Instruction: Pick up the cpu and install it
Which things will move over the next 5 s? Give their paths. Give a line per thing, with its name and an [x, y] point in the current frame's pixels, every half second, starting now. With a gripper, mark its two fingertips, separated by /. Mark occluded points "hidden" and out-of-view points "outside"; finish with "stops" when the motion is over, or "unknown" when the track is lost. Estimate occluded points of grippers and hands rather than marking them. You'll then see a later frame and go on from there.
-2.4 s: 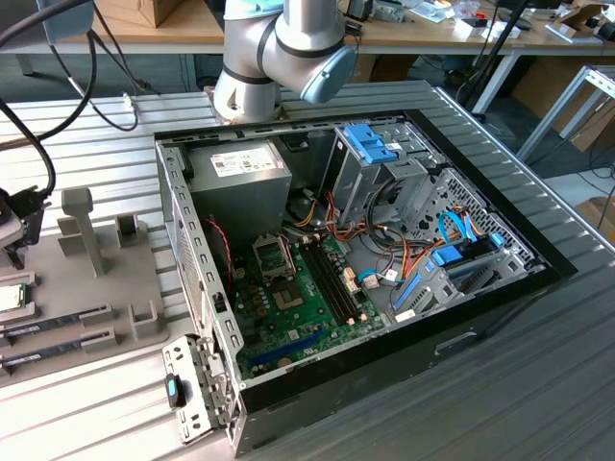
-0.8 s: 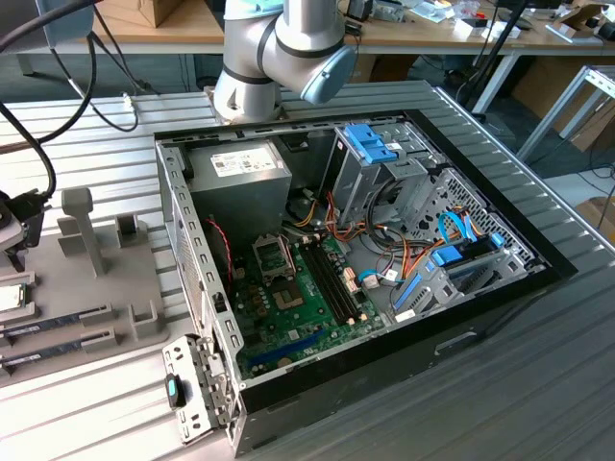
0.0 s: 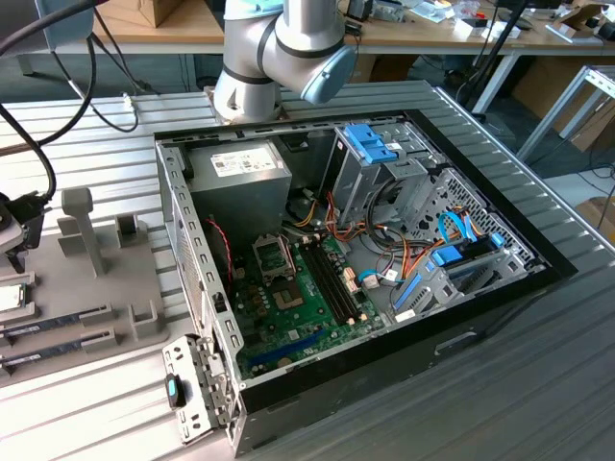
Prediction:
gripper: [20, 270]/outside [19, 271]/outside [20, 272]/outside [20, 273]/outside [20, 275]/outside [21, 277]/outside [23, 280]/outside [23, 281]/outside stops

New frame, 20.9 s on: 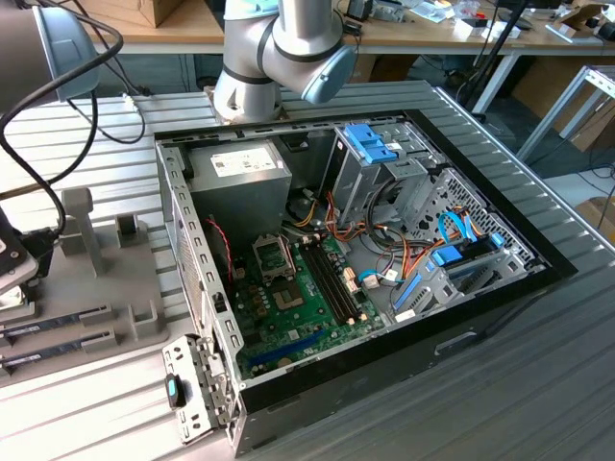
silver square CPU chip: [8, 297] [7, 294] [6, 292] [5, 289] [4, 287] [3, 286] [3, 284] [3, 282] [2, 280] stops
gripper: [29, 298]/outside [28, 296]/outside [27, 295]/outside [26, 294]/outside [23, 289]/outside [22, 288]/outside [21, 287]/outside [20, 285]/outside [18, 283]/outside [17, 281]/outside [15, 278]/outside

